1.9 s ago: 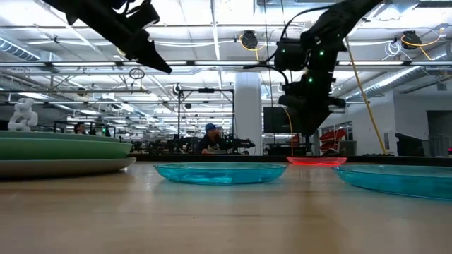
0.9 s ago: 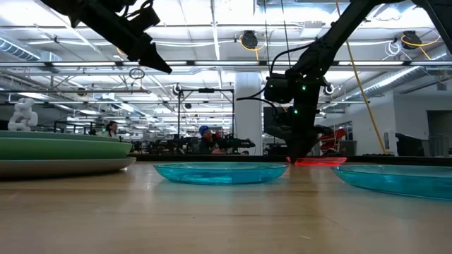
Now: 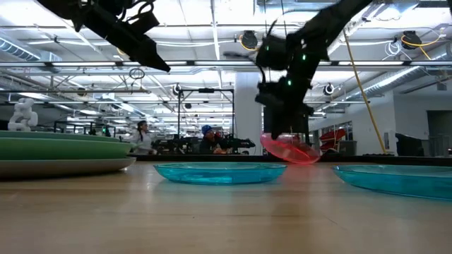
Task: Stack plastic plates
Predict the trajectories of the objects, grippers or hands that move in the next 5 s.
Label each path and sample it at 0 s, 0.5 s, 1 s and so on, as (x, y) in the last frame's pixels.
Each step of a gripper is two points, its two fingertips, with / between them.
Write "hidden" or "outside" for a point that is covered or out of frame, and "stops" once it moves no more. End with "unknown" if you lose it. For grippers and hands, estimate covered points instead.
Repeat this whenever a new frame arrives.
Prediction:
translucent pink plastic plate: (290, 149) (245, 113) (198, 85) (145, 78) (95, 87) (76, 97) hidden hidden hidden hidden hidden
robot's left gripper: (168, 67)/(169, 68) (168, 60)/(169, 60) (144, 28)/(144, 27) (136, 11)/(136, 9) (134, 12)/(133, 10) (132, 13)/(131, 11) (132, 16)/(132, 15) (114, 64)/(113, 62) (117, 55)/(116, 53) (118, 56)/(117, 54) (121, 57)/(121, 56)
robot's right gripper: (274, 139)/(274, 139) (236, 101)/(236, 101) (201, 69)/(201, 69) (145, 70)/(145, 70) (95, 81)/(95, 81) (86, 94)/(86, 94) (93, 97)/(95, 93) (173, 106)/(173, 104) (249, 130)/(245, 129) (257, 139)/(254, 138) (237, 135)/(239, 137)

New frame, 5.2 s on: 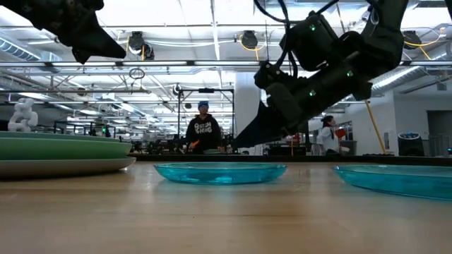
translucent blue plastic plate: (220, 173) (220, 156) (213, 167) (210, 171) (212, 171) (218, 171) (215, 169) (210, 145) (214, 107) (218, 62) (214, 43)
robot's left gripper: (124, 54)/(124, 52) (126, 50)/(126, 49) (126, 50)/(126, 49) (126, 51)/(126, 49) (126, 51)/(126, 49) (126, 50)/(126, 49) (126, 50)/(126, 49) (127, 50)/(127, 48) (127, 49)/(127, 47) (129, 45)/(129, 43) (130, 42)/(130, 41)
robot's right gripper: (233, 145)/(235, 147) (233, 163)/(237, 166) (228, 166)/(232, 168) (228, 168)/(232, 169) (228, 168)/(231, 169) (228, 165)/(228, 166) (224, 161)/(224, 161) (217, 120)/(217, 120) (226, 82)/(226, 82) (233, 41)/(233, 41) (232, 20)/(232, 20)

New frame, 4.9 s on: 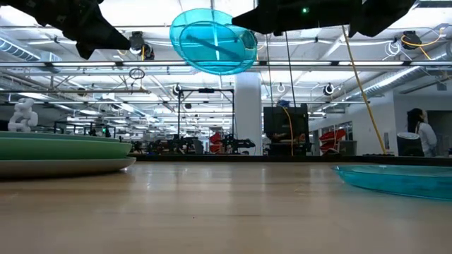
translucent blue plastic plate: (214, 42) (216, 47) (218, 51) (223, 53) (225, 61) (222, 57) (222, 59) (219, 54) (189, 61) (162, 67) (113, 85)
robot's left gripper: (129, 45)/(129, 43) (135, 20)/(135, 18) (160, 32)/(159, 21) (178, 42)/(180, 32) (167, 61)/(169, 55) (179, 51)/(182, 44) (186, 55)/(189, 50) (188, 53)/(188, 53) (161, 60)/(161, 60) (139, 56)/(139, 56) (93, 72)/(93, 71)
robot's right gripper: (232, 20)/(232, 20) (235, 27)/(235, 27) (234, 17)/(234, 17) (234, 15)/(234, 15) (237, 26)/(237, 26) (235, 22)/(235, 22) (235, 22)/(235, 22) (231, 19)/(233, 18) (235, 19)/(241, 16) (236, 21)/(243, 18) (236, 28)/(243, 26)

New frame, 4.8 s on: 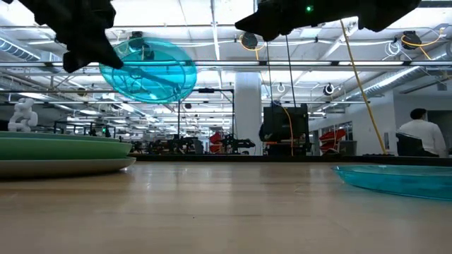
translucent blue plastic plate: (148, 71) (61, 107) (49, 113) (47, 114) hidden hidden hidden hidden hidden hidden hidden
robot's left gripper: (120, 65)/(120, 65) (44, 89)/(44, 89) (34, 91)/(36, 90) (31, 92)/(34, 90) (23, 92)/(27, 89) (19, 93)/(25, 90) (49, 87)/(53, 81) (93, 94)/(92, 92) (105, 85)/(103, 84) stops
robot's right gripper: (236, 24)/(243, 21) (236, 29)/(243, 27) (236, 29)/(243, 27) (236, 30)/(243, 27) (236, 30)/(243, 28) (236, 32)/(243, 30) (236, 35)/(243, 34) (236, 43)/(243, 44) (260, 78)/(266, 88) (428, 134)/(433, 136) (415, 166)/(421, 168)

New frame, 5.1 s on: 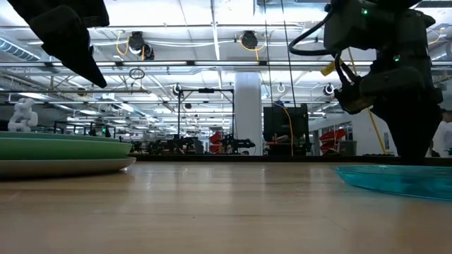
translucent blue plastic plate: (426, 181) (426, 181) (426, 181) (427, 183) (421, 185) (388, 181) (379, 181) (379, 181) (379, 181) (368, 181) (355, 180)
robot's left gripper: (105, 85)/(104, 83) (105, 85)/(104, 83) (105, 85)/(104, 83) (105, 85)/(104, 83) (125, 64)/(125, 59) (129, 60)/(128, 54) (153, 53)/(152, 46) (156, 59)/(155, 53) stops
robot's right gripper: (411, 166)/(417, 168) (415, 161)/(419, 165) (408, 169)/(408, 172) (396, 176)/(396, 180) (367, 168)/(367, 169) (356, 167)/(356, 167) (345, 140)/(346, 144) (394, 126)/(402, 137) (383, 175)/(395, 182) (362, 175)/(369, 178) (358, 173)/(358, 174)

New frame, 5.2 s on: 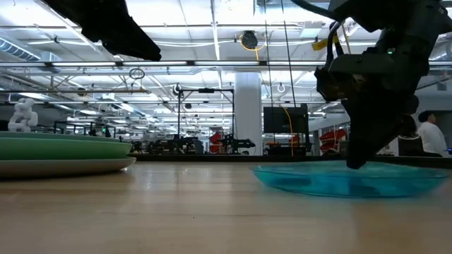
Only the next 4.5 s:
translucent blue plastic plate: (350, 179) (256, 110) (225, 56) (227, 53) (226, 54) (226, 53) (226, 52) (222, 56) (189, 72) (132, 95)
robot's left gripper: (158, 57)/(156, 52) (167, 34)/(162, 25) (180, 42)/(180, 33) (184, 48)/(186, 40) (185, 51)/(188, 44) (186, 48)/(186, 48) (186, 49)/(186, 49) (184, 53)/(184, 53) (166, 60)/(166, 60) (87, 92)/(87, 92)
robot's right gripper: (352, 169)/(352, 169) (285, 92)/(285, 92) (262, 39)/(262, 39) (262, 37)/(262, 37) (262, 36)/(262, 36) (261, 36)/(262, 36) (258, 35)/(266, 38) (257, 30)/(266, 35) (258, 28)/(267, 34) (258, 34)/(267, 39)

